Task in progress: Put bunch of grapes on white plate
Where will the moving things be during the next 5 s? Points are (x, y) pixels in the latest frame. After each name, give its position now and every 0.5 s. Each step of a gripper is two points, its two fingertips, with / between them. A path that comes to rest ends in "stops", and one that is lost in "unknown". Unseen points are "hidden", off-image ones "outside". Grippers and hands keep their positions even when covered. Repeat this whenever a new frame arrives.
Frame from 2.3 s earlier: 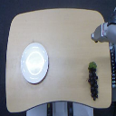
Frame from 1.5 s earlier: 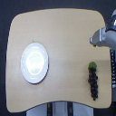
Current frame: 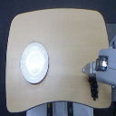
bunch of dark grapes: (93, 80) (93, 80) (93, 80) (91, 82) (91, 82) (90, 81) (89, 77) (86, 71) (79, 62) (64, 56) (43, 54)
robot gripper: (88, 74)/(100, 75) (87, 75)/(98, 76) (85, 76)/(96, 76) (85, 77)/(96, 77) (86, 77)/(94, 77) (87, 77)/(92, 77) (86, 75)/(90, 75) (84, 69)/(87, 69) (77, 60)/(81, 60) (61, 53)/(65, 53) (40, 51)/(44, 51)

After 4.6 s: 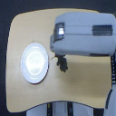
bunch of dark grapes: (60, 55) (40, 55) (27, 61) (26, 65) (28, 67) (32, 67) (33, 68) (34, 67) (35, 65) stops
robot gripper: (57, 52)/(61, 52) (37, 52)/(41, 52) (23, 58)/(27, 57) (23, 61)/(27, 61) (25, 63)/(28, 62) (28, 62)/(32, 62) (30, 63)/(35, 62) (29, 61)/(37, 61) (28, 60)/(38, 59) (26, 57)/(38, 57) (24, 53)/(37, 53)

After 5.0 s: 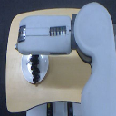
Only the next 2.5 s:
robot gripper: (24, 53)/(37, 53) (18, 40)/(33, 41) (22, 35)/(37, 37) (43, 40)/(59, 42) (64, 43)/(79, 44) (79, 44)/(95, 45)

